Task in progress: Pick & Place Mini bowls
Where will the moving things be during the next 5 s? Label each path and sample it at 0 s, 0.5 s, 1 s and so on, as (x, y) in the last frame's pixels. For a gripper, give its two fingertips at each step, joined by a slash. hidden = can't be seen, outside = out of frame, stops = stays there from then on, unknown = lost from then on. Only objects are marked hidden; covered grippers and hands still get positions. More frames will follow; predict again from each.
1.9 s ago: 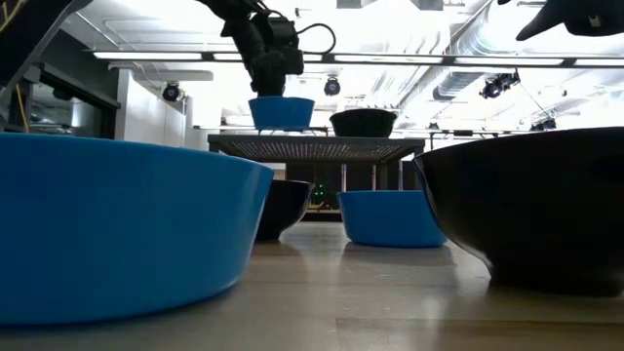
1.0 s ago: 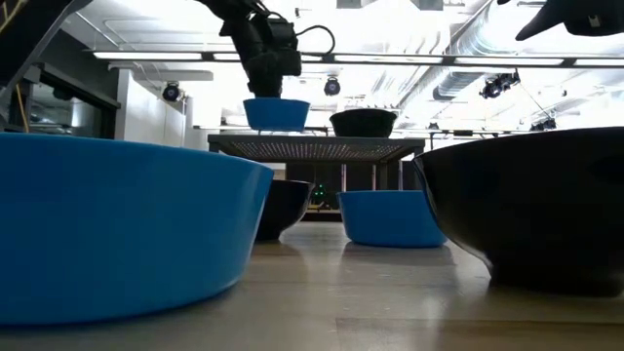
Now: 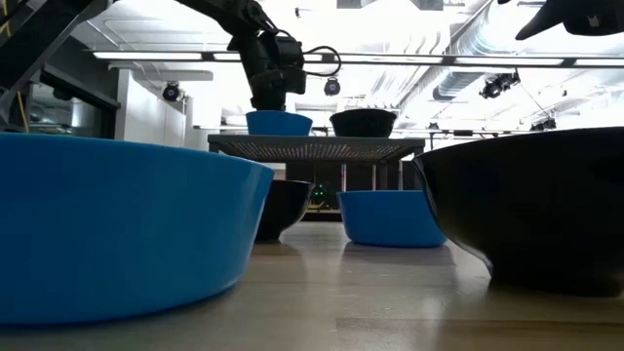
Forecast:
robot's left gripper: (282, 138)/(282, 138) (281, 137)/(281, 137) (283, 138)/(282, 134) (277, 117)/(276, 113) (275, 81)/(272, 76) (280, 30)/(273, 22) (254, 33)/(245, 20) (199, 65)/(187, 50) (153, 79)/(135, 65) (155, 59)/(136, 45) (154, 59)/(134, 45)
robot's right gripper: (504, 5)/(519, 37) (505, 6)/(521, 38) (512, 6)/(526, 39) (514, 7)/(528, 39) outside/(540, 33) outside/(577, 12) outside outside outside outside outside

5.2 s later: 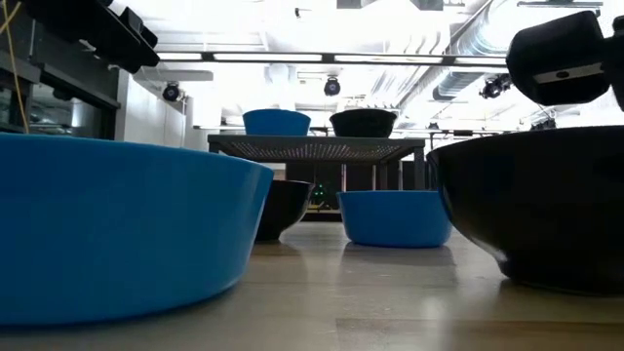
black bowl: (567, 207) (564, 186) (581, 166) (590, 120) (539, 58) (436, 51) (389, 58) (366, 75) (366, 101) (364, 113) (363, 113)
robot's left gripper: (155, 59)/(136, 46) (156, 60)/(138, 46) (159, 58)/(141, 44) (159, 57)/(141, 43) (155, 57)/(136, 42) (153, 57)/(133, 42) (153, 56)/(132, 41) (146, 53)/(123, 36) stops
robot's right gripper: outside outside outside outside (537, 34)/(537, 34) (425, 37)/(425, 37) (390, 51)/(390, 51) (371, 62)/(371, 62) (375, 97)/(375, 97) (369, 107)/(369, 107) (369, 108)/(369, 108)

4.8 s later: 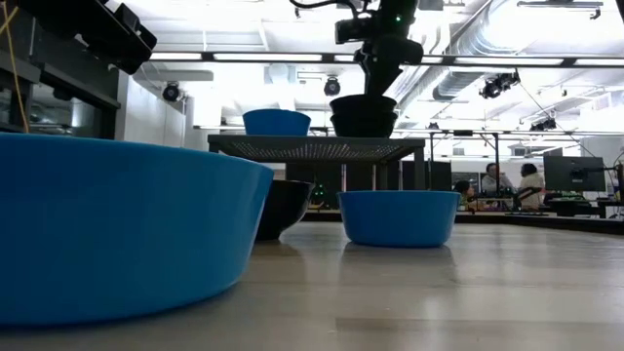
robot's left gripper: (147, 54)/(124, 37) (146, 54)/(124, 38) (145, 54)/(122, 37) (145, 54)/(122, 37) (145, 54)/(123, 38) (145, 54)/(122, 38) (145, 54)/(122, 38) (147, 54)/(125, 38) (165, 39)/(147, 22) (169, 33)/(152, 15) (171, 35)/(156, 17)
robot's right gripper: (369, 108)/(369, 108) (369, 108)/(368, 108) (364, 99)/(363, 99) (354, 74)/(354, 74) (338, 64)/(339, 64) (341, 75)/(341, 75) (355, 75)/(355, 75) (358, 84)/(358, 84) (358, 93)/(358, 93) (351, 71)/(351, 71) (380, 28)/(380, 28)

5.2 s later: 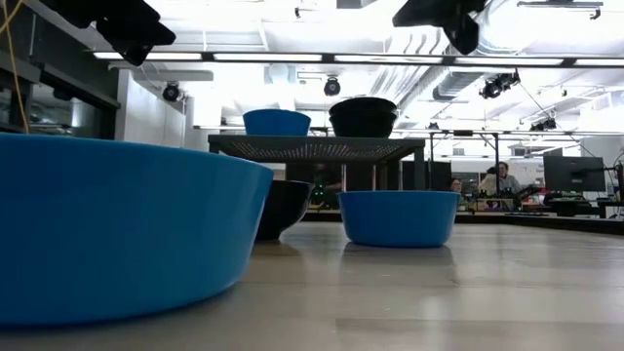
blue plastic bowl: (399, 218) (399, 218) (399, 218) (399, 218) (399, 218) (399, 218) (399, 218) (399, 218) (399, 218) (423, 184) (405, 86)
robot's left gripper: (172, 36)/(157, 17) (172, 36)/(157, 18) (172, 36)/(156, 18) (172, 36)/(156, 19) (172, 37)/(157, 20) (172, 37)/(156, 20) (172, 37)/(156, 20) (171, 36)/(155, 19) (171, 36)/(155, 19) (171, 35)/(155, 18) (184, 1)/outside
robot's right gripper: (391, 24)/(391, 24) (450, 52)/(450, 52) (478, 113)/(471, 120) (471, 156)/(448, 164) (431, 151)/(410, 154) (446, 192)/(423, 192) (447, 197)/(426, 196) (451, 212)/(431, 209) (454, 216)/(445, 215) (462, 195)/(462, 195) (469, 31)/(469, 31)

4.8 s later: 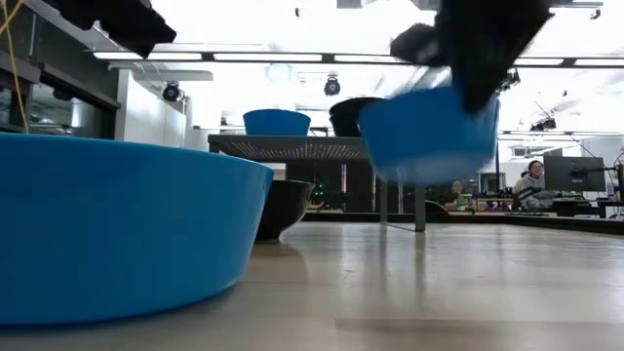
blue plastic bowl: (429, 136) (369, 12) (375, 0) (379, 1) (373, 3) (365, 1) (355, 1) (339, 6) (289, 20) (276, 62) (270, 91)
robot's left gripper: (172, 33)/(154, 18) outside outside outside outside outside outside (301, 9)/(301, 9) (257, 17)/(257, 17) (234, 54)/(233, 54) (240, 92)/(240, 92)
robot's right gripper: (474, 114)/(474, 114) outside outside outside outside outside outside outside outside outside outside/(438, 20)

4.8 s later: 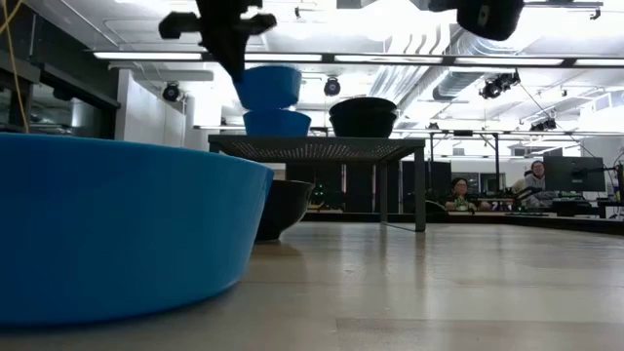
blue plastic bowl: (268, 88) (273, 97) (277, 105) (276, 107) (272, 113) (272, 113) (274, 112) (275, 111) (276, 112) (276, 116) (275, 122)
robot's left gripper: (240, 79)/(240, 79) (247, 99)/(247, 99) (249, 102)/(249, 102) (248, 102)/(248, 102) (245, 108)/(245, 108) (246, 108)/(246, 108) (247, 108)/(245, 108) (253, 106)/(251, 106) (253, 106)/(251, 106) (254, 106)/(248, 107) (262, 104)/(253, 105)
robot's right gripper: outside/(433, 7) (443, 1)/(442, 25) stops

